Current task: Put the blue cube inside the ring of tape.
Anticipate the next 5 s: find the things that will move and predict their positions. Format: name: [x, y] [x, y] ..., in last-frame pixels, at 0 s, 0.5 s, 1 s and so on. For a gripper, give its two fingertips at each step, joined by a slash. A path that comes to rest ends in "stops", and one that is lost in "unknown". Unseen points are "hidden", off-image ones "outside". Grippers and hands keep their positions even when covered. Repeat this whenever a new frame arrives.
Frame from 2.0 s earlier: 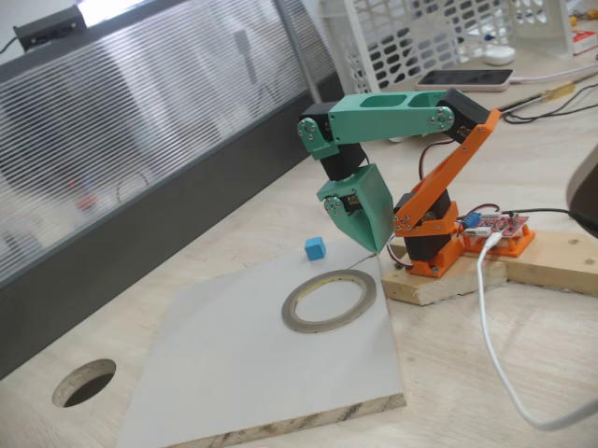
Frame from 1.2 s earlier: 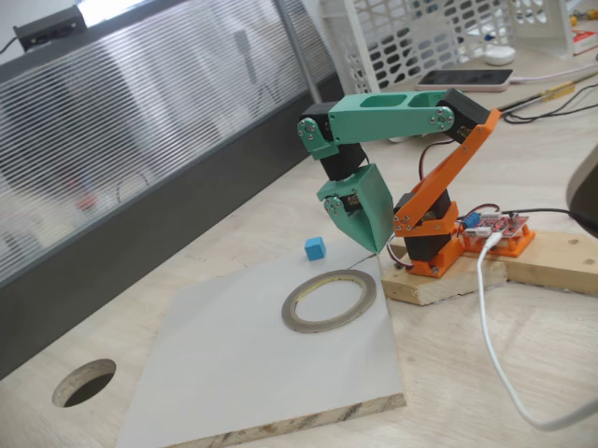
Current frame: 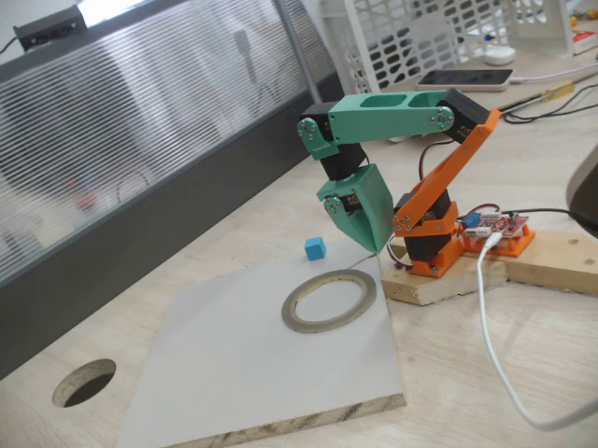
green robot gripper: [378, 249]/[382, 247] [364, 235]/[367, 234] [349, 221]/[352, 220] [323, 220]/[327, 219] [315, 228]/[319, 227] [303, 230]/[306, 229] [303, 230]/[306, 229] [301, 229]/[306, 229] [290, 227]/[306, 229] [280, 222]/[307, 230] [289, 226]/[319, 229]

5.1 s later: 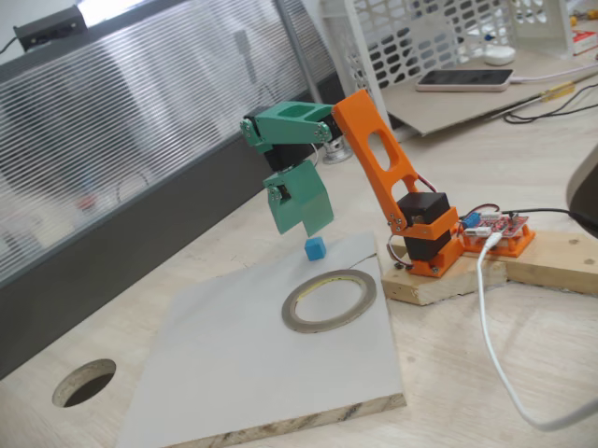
green robot gripper: [292, 228]/[321, 229] [293, 229]/[321, 230] [293, 227]/[321, 228] [299, 239]/[326, 238] [303, 244]/[329, 242] [306, 247]/[331, 244] [310, 251]/[336, 248] [311, 251]/[338, 251] [317, 253]/[338, 251] [320, 252]/[335, 248] [315, 244]/[330, 242]

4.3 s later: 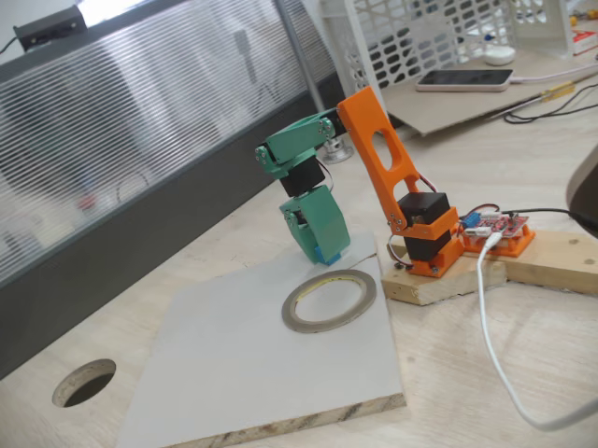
blue cube: [327, 254] [323, 249] [318, 243] [311, 239] [289, 239] [300, 250] [312, 261] [317, 268] [317, 273] [317, 278] [321, 281]
green robot gripper: [322, 255]/[337, 251] [317, 247]/[332, 244] [312, 239]/[327, 238] [303, 233]/[318, 232] [279, 235]/[298, 232] [290, 248]/[310, 243] [301, 260]/[322, 254] [306, 268]/[327, 263] [306, 274]/[328, 270] [306, 280]/[328, 278] [310, 283]/[332, 281]

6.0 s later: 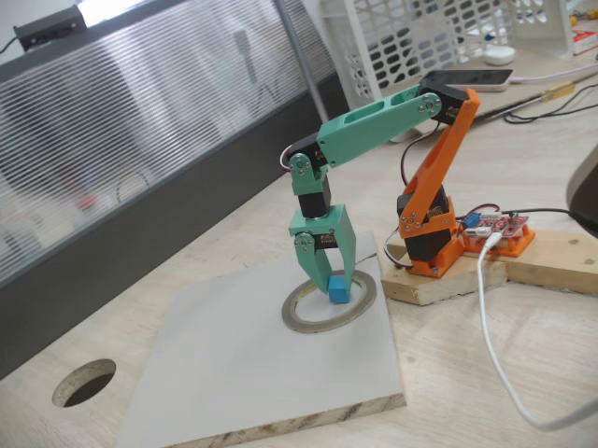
green robot gripper: [327, 290]/[349, 287] [328, 291]/[350, 288] [327, 290]/[350, 288] [326, 290]/[349, 287] [317, 293]/[342, 287] [303, 284]/[328, 280] [302, 256]/[327, 253] [310, 234]/[332, 232] [327, 229]/[334, 228] [354, 227]/[358, 224] [364, 233]/[368, 230]

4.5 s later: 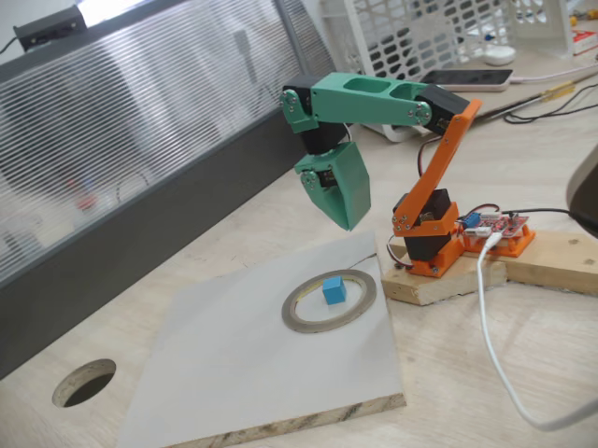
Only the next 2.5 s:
green robot gripper: [354, 227]/[358, 224] [364, 233]/[368, 230] [374, 238]/[378, 235] [380, 242]/[384, 239] stops

